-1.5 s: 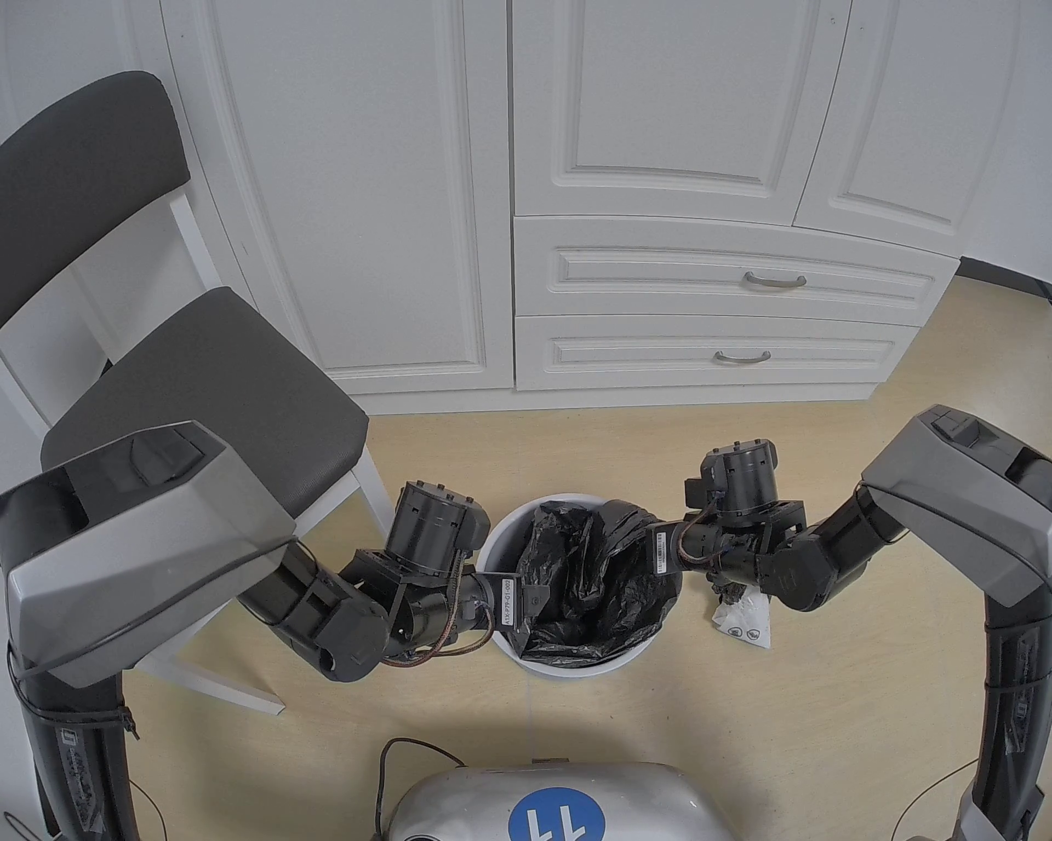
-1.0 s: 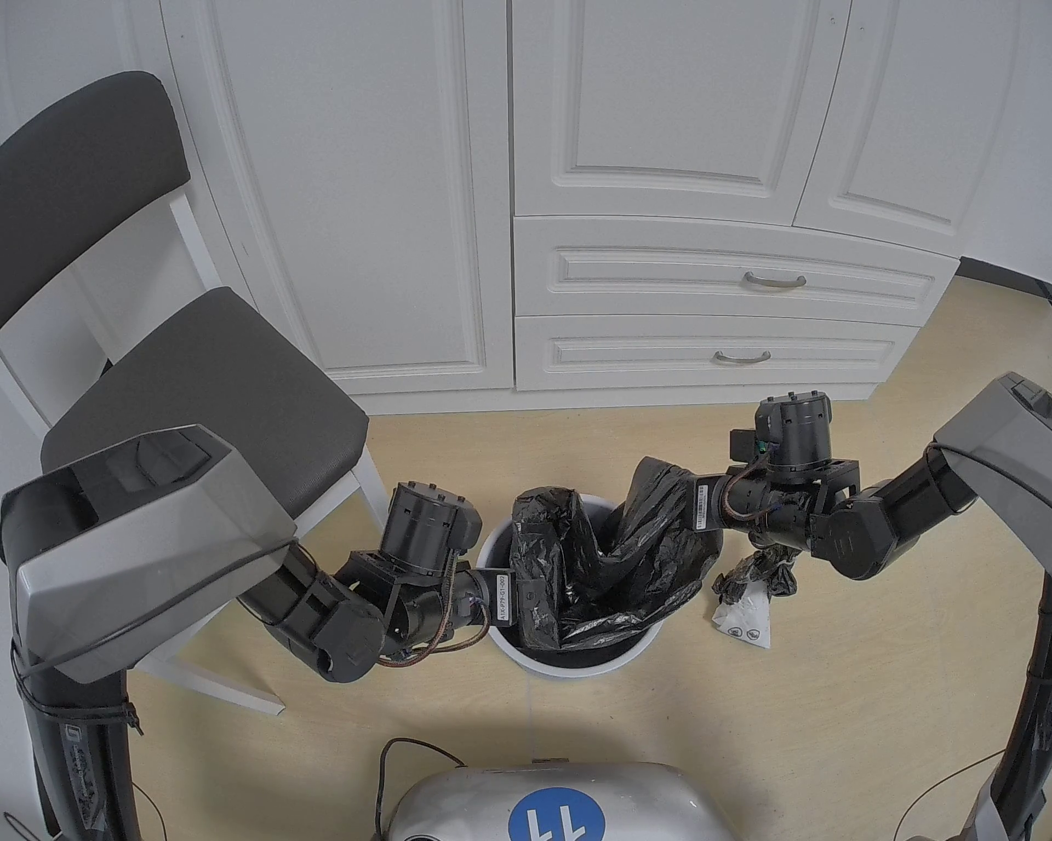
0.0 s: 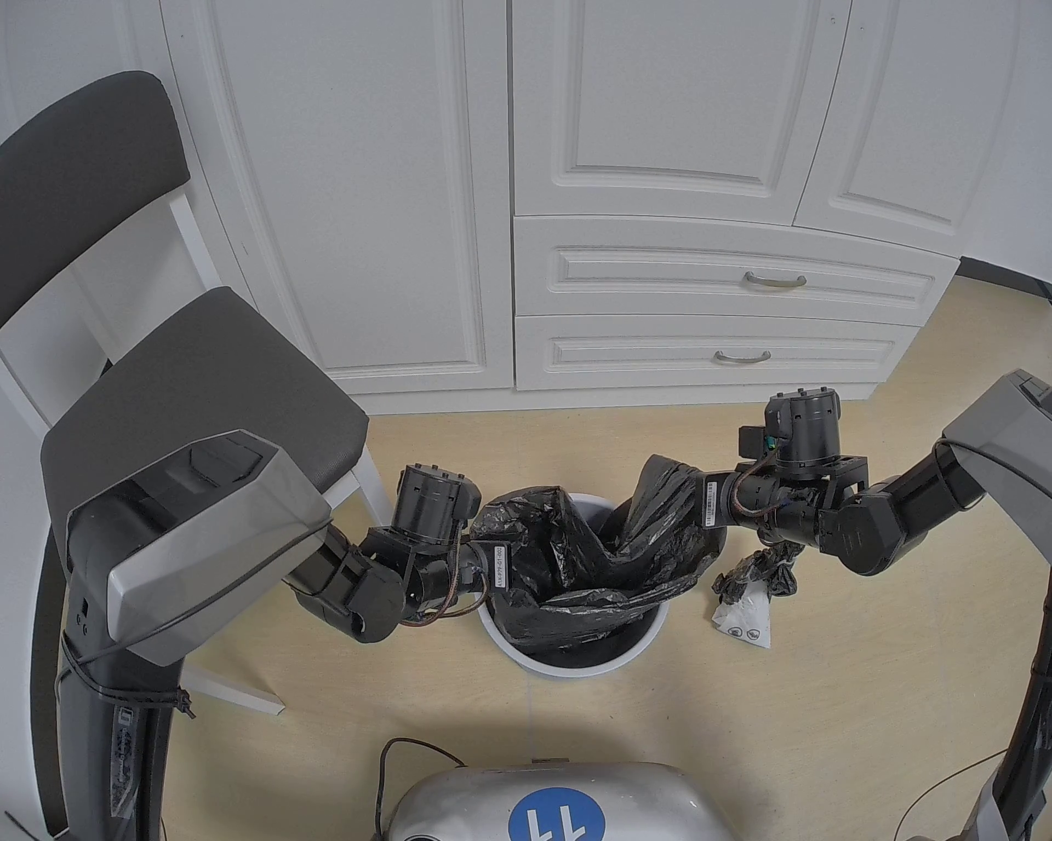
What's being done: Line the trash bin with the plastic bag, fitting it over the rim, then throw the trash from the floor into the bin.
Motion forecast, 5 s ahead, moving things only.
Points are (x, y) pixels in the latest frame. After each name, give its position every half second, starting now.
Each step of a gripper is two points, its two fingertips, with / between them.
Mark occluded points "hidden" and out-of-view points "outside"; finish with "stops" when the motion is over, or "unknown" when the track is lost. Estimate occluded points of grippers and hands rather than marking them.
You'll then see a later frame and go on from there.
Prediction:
black plastic trash bag: (595, 560) (597, 582) (600, 603) (600, 613) (594, 620) (589, 623) (587, 619) stops
robot's left gripper: (484, 556)/(500, 556) (479, 572)/(484, 572) (481, 619)/(486, 619) (476, 637)/(481, 638) (482, 631)/(486, 632) (469, 624)/(473, 625) (462, 621)/(466, 621) (459, 592)/(464, 593) (458, 562)/(463, 563) (422, 566)/(501, 573) (412, 568)/(492, 577)
robot's right gripper: (695, 487)/(699, 486) (707, 525)/(710, 523) (741, 564)/(744, 562) (753, 563)/(756, 561) (730, 587)/(733, 584) (725, 594)/(728, 592) (733, 600)/(736, 598) (737, 598)/(740, 596) (737, 599)/(740, 596) (728, 615)/(779, 560) (719, 573)/(774, 511)

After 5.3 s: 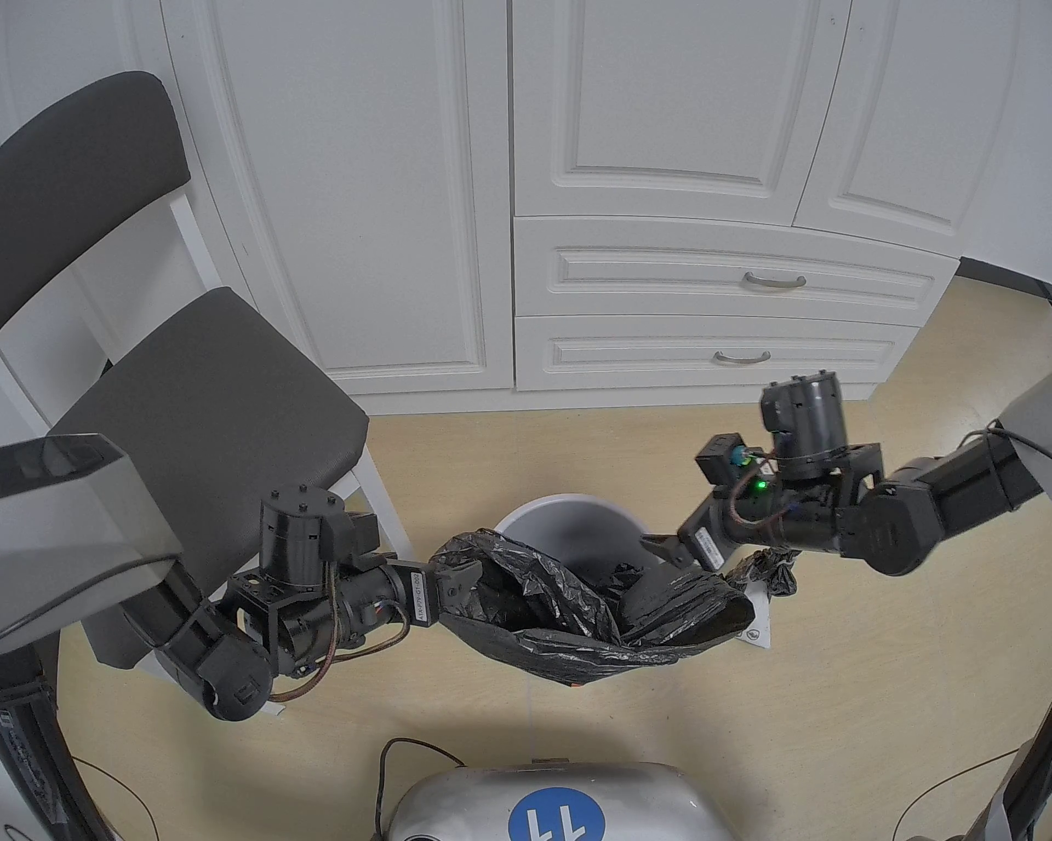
black plastic trash bag: (584, 611) (584, 611) (584, 611) (584, 583) (584, 573) (580, 573) (580, 575) (579, 576) (576, 574) (569, 583) (569, 588)
robot's left gripper: (396, 559)/(476, 568) (368, 528)/(448, 537) (364, 522)/(444, 530) (364, 522)/(444, 529) (365, 522)/(445, 530) (381, 532)/(461, 542) (405, 566)/(481, 575) (399, 557)/(470, 561) (392, 526)/(461, 525) (389, 544)/(457, 543) (387, 557)/(459, 560)
robot's right gripper: (643, 539)/(702, 474) (557, 600)/(613, 541) (571, 602)/(587, 587) (589, 484)/(593, 482) (577, 458)/(584, 454) (562, 454)/(637, 424) (639, 512)/(714, 486) (669, 524)/(738, 505) (662, 505)/(730, 494) (661, 516)/(727, 508) (671, 508)/(740, 497)

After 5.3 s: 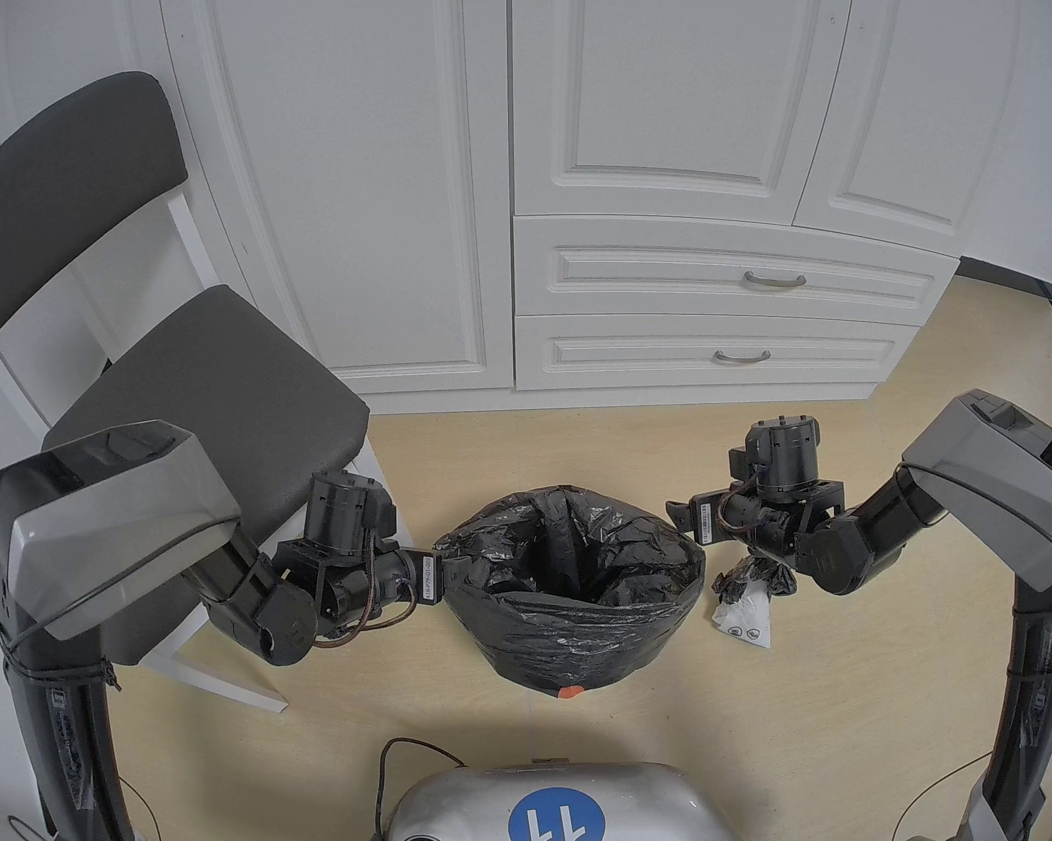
robot's left gripper: (390, 553)/(466, 563) (373, 552)/(453, 563) (365, 555)/(447, 570) (369, 553)/(452, 571) (370, 554)/(454, 572) (381, 569)/(464, 589) (397, 584)/(478, 604) (404, 590)/(482, 606) (423, 582)/(498, 588) (382, 592)/(454, 607) (384, 610)/(454, 625)
robot's right gripper: (671, 506)/(742, 490) (687, 527)/(759, 501) (695, 551)/(769, 525) (661, 559)/(736, 543) (664, 635)/(732, 598) (646, 700)/(710, 654) (573, 721)/(647, 683) (545, 717)/(626, 677) (550, 680)/(636, 640) (573, 658)/(659, 616) (605, 639)/(687, 601)

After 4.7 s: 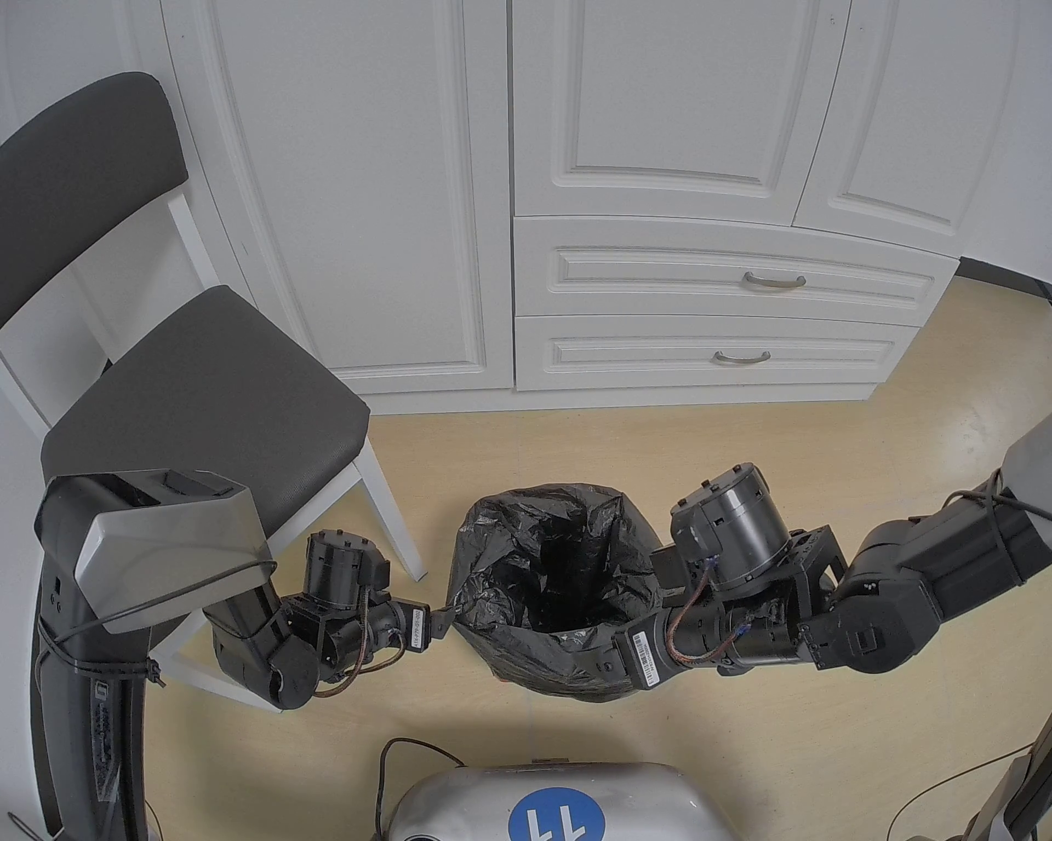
black plastic trash bag: (562, 591) (565, 593) (564, 593) (561, 590) (562, 591) (562, 591) (562, 591) (570, 607) (577, 623) (610, 661) (613, 665)
round white trash bin: (565, 588) (565, 588) (565, 588) (565, 588) (565, 588) (565, 588) (565, 588) (570, 604) (575, 621) (608, 661) (612, 665)
robot's left gripper: (379, 596)/(451, 611) (387, 610)/(457, 624) (379, 607)/(447, 619) (369, 584)/(438, 594) (366, 556)/(438, 564) (365, 550)/(437, 558) (365, 549)/(437, 557) (365, 552)/(437, 560) stops
robot's right gripper: (580, 657)/(665, 615) (614, 631)/(694, 596) (635, 613)/(712, 584) (644, 614)/(719, 585) (649, 619)/(722, 591) (643, 617)/(715, 590) (635, 634)/(705, 606) (673, 639)/(737, 606) (672, 598)/(737, 574) (660, 583)/(728, 564) (656, 597)/(723, 571)

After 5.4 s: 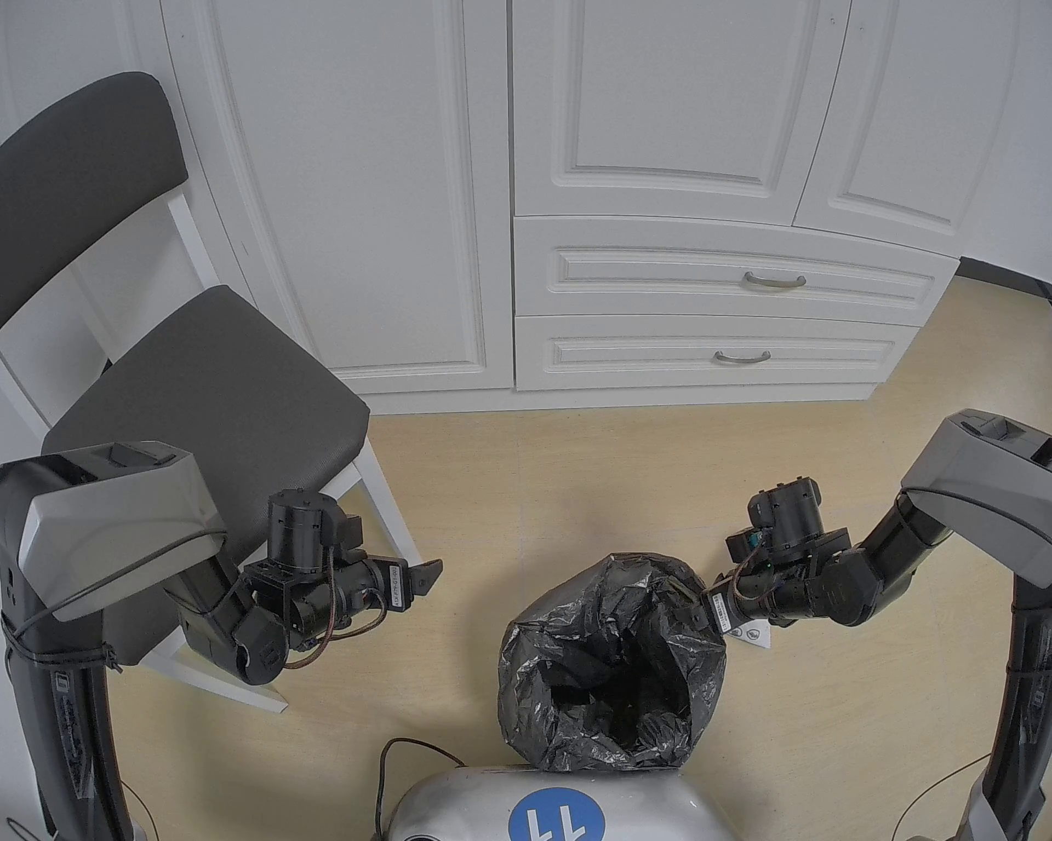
black plastic trash bag: (613, 665) (622, 658) (629, 655) (643, 659) (657, 648) stops
round white trash bin: (612, 665) (621, 661) (627, 659) (640, 663) (653, 656) stops
robot's left gripper: (366, 557)/(438, 565) (366, 558)/(438, 567) (377, 561)/(450, 571) (379, 550)/(453, 561) (377, 559)/(451, 571) (377, 558)/(451, 570) (380, 560)/(454, 572) (382, 559)/(457, 572) (378, 559)/(453, 572) (379, 567)/(453, 582) (385, 562)/(460, 577)
robot's right gripper: (681, 612)/(743, 579) (693, 601)/(755, 573) (684, 599)/(744, 576) (682, 589)/(738, 569) (705, 538)/(762, 525) (696, 531)/(752, 527) (698, 548)/(751, 548) (704, 519)/(758, 519) (757, 617)/(802, 577) (761, 698)/(800, 643) (710, 723)/(749, 667)

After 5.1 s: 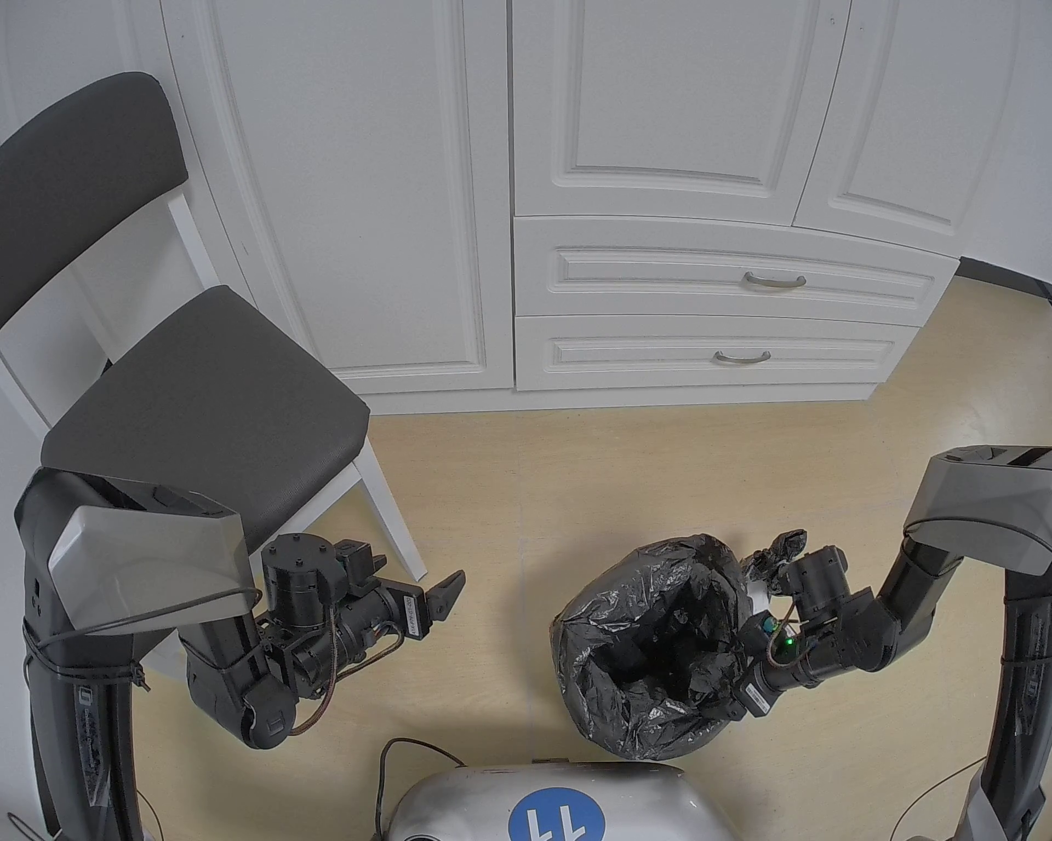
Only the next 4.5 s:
black plastic trash bag: (653, 647) (659, 642) (658, 642) (658, 642) (652, 639) (643, 627) (644, 618) (644, 618) (642, 616) (637, 613)
round white trash bin: (653, 649) (655, 645) (656, 644) (656, 644) (651, 640) (643, 627) (643, 618) (643, 618) (640, 616) (635, 613)
robot's left gripper: (386, 562)/(460, 577) (383, 563)/(458, 577) (381, 562)/(456, 577) (379, 570)/(454, 585) (380, 570)/(455, 586) (377, 569)/(452, 584) (373, 569)/(448, 584) stops
robot's right gripper: (705, 711)/(745, 656) (709, 635)/(756, 596) (721, 615)/(769, 581) (774, 656)/(813, 607) (756, 648)/(800, 613) (725, 593)/(774, 570) (693, 512)/(745, 518) (761, 566)/(810, 537) (779, 639)/(812, 587) (742, 644)/(780, 599)

